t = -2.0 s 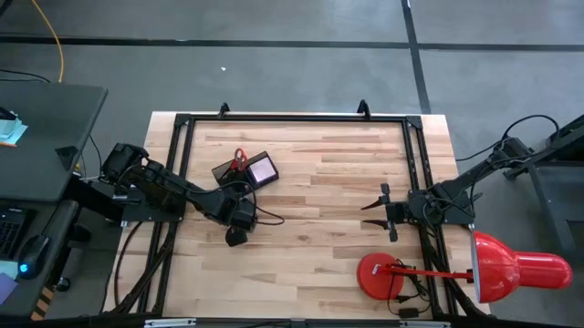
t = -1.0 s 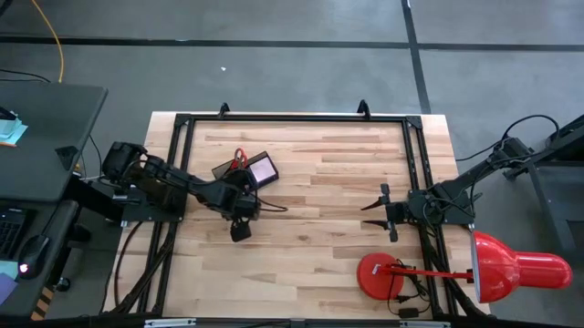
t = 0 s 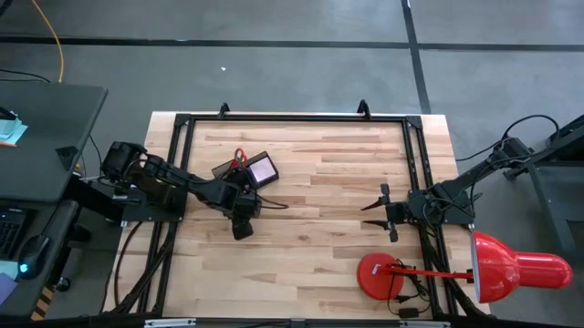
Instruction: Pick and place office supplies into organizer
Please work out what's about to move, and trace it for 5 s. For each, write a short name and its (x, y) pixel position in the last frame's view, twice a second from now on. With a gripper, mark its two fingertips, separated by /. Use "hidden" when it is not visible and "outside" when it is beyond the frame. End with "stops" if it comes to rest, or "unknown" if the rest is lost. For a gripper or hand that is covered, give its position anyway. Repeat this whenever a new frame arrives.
robot's left gripper: (243, 217)/(244, 220) (243, 215)/(244, 219) (242, 201)/(243, 205) (239, 188)/(240, 192) (233, 184)/(235, 188) (234, 181)/(240, 192) (242, 189)/(245, 196) (238, 189)/(241, 195) (237, 185)/(245, 201) (241, 182)/(251, 200) (270, 202)/(273, 219)

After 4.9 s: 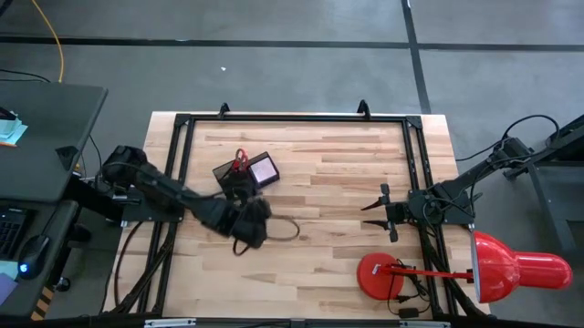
robot's left gripper: (263, 192)/(268, 210) (278, 223)/(278, 236) (286, 254)/(280, 266) (269, 249)/(262, 260) (256, 235)/(250, 247) (247, 218)/(242, 230) (243, 200)/(240, 212) (230, 190)/(228, 203) stops
robot's right gripper: (362, 221)/(361, 210) (362, 221)/(361, 210) (362, 218)/(360, 209) (365, 222)/(362, 210) (382, 207)/(379, 196) (388, 199)/(386, 187) (396, 189)/(393, 177) (396, 192)/(393, 180) (380, 198)/(378, 187) (374, 208)/(372, 196) (371, 209)/(368, 198)

